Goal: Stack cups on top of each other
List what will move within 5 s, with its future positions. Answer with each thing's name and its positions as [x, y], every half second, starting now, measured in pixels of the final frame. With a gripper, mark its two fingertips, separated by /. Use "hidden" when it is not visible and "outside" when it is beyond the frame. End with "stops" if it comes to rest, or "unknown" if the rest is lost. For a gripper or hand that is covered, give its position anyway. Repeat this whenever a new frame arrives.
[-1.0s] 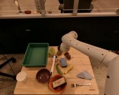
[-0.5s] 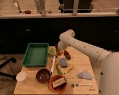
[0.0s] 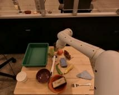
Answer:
robot's right gripper: [58, 50]/[57, 49] [56, 48]/[56, 48] [55, 48]/[54, 48] [57, 49]/[56, 48] [57, 49]/[56, 49] [57, 49]/[56, 49] [57, 49]/[57, 49] stops

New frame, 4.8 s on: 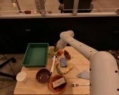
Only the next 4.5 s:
dark translucent cup: [56, 48] [55, 47] [54, 47] [53, 47] [52, 47] [52, 47] [52, 47] [52, 50] [53, 52] [53, 52]
robot's right gripper: [58, 50]/[57, 50] [57, 49]/[57, 49] [56, 48]/[56, 47] [55, 48]/[54, 48] [54, 49]/[53, 49] [54, 49]/[53, 49] [56, 51]/[51, 48] [58, 52]/[49, 46] [58, 52]/[49, 46] [59, 51]/[50, 45]

